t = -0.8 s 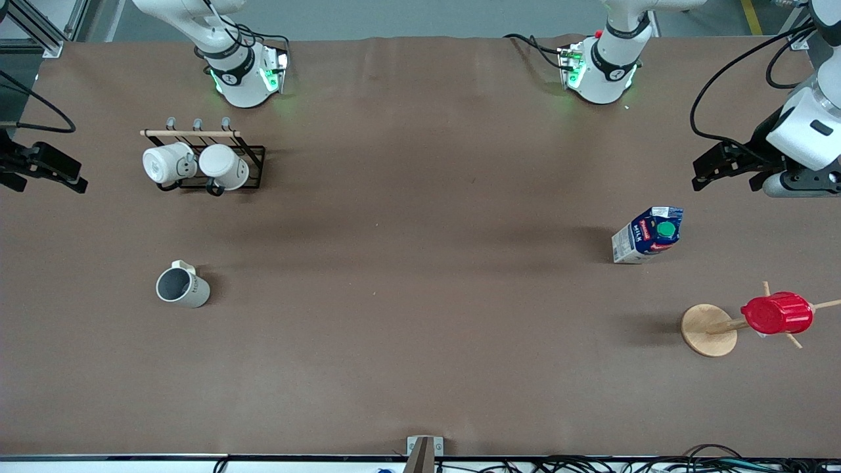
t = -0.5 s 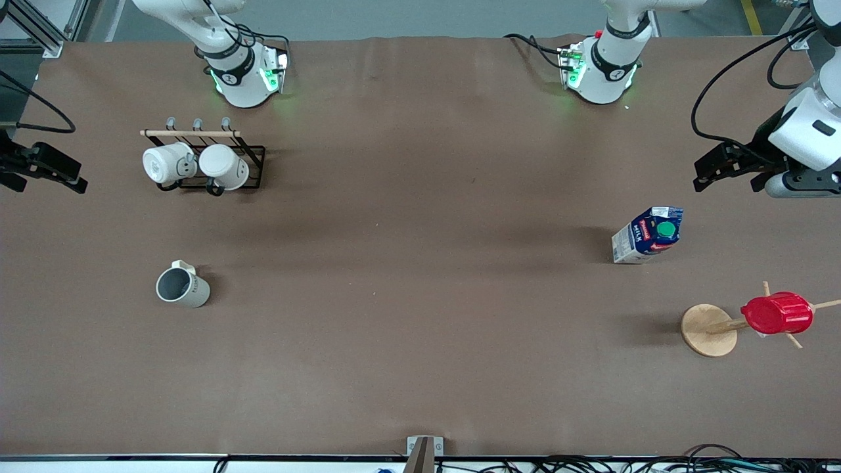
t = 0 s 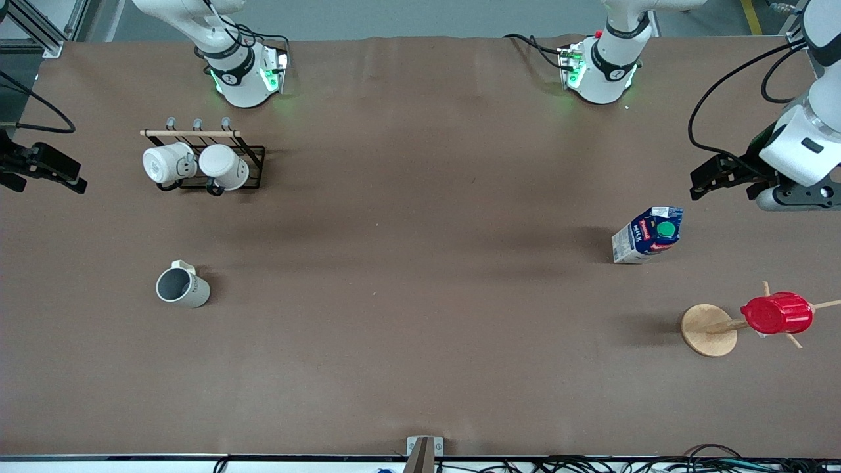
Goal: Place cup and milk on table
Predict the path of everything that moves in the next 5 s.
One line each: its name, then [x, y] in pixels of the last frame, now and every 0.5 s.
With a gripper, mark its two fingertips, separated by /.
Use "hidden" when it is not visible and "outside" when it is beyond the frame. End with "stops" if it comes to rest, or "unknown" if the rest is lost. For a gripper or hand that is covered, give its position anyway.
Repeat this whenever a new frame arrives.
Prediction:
grey mug: [183, 285] [183, 285] [183, 285] [183, 285] [183, 285] [189, 286] [267, 266] [351, 245] [394, 236] [400, 237] [406, 237]
blue and white milk carton: [647, 235] [647, 235] [647, 235] [647, 235] [647, 235] [647, 235] [648, 236] [649, 236] [617, 236] [556, 236] [496, 236]
robot's left gripper: [694, 197]/[746, 197] [681, 224]/[730, 223] [662, 241]/[706, 240] [650, 242]/[690, 240] [643, 238]/[683, 236] [641, 235]/[679, 233] [641, 234]/[674, 232] [650, 235]/[666, 234] [658, 234]/[675, 233] [578, 237]/[595, 240] [483, 229]/[499, 232]
robot's right gripper: [26, 186]/[82, 188] [64, 238]/[113, 238] [116, 274]/[156, 273] [141, 286]/[178, 284] [159, 288]/[178, 287] [170, 290]/[171, 290] [205, 281]/[207, 280] [333, 245]/[335, 245] [384, 237]/[386, 237] [389, 237]/[391, 237] [385, 237]/[399, 239]

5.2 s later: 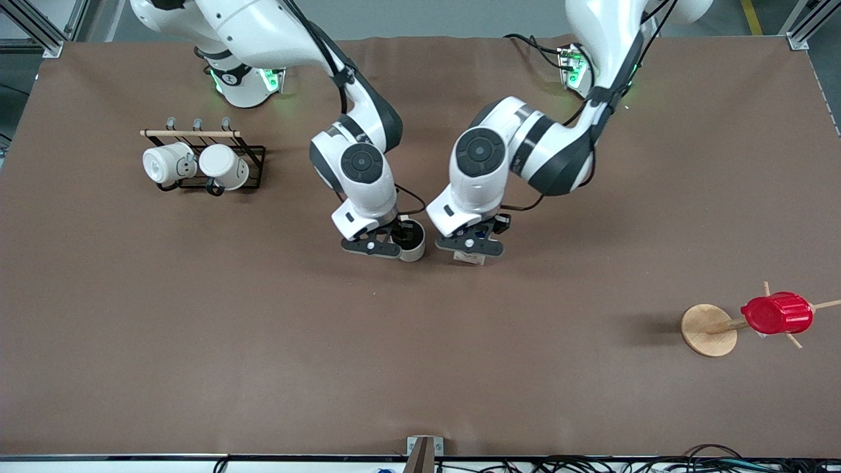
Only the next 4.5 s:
robot's left gripper: [465, 229]/[481, 232] [448, 229]/[464, 230] [445, 230]/[461, 230] [435, 226]/[470, 227] [514, 202]/[563, 201] [608, 206]/[656, 204] [667, 191]/[719, 191] [670, 167]/[723, 169] [671, 167]/[723, 168] [682, 179]/[735, 179]
robot's right gripper: [375, 237]/[398, 240] [280, 229]/[322, 233] [150, 202]/[200, 202] [42, 186]/[97, 186] stops

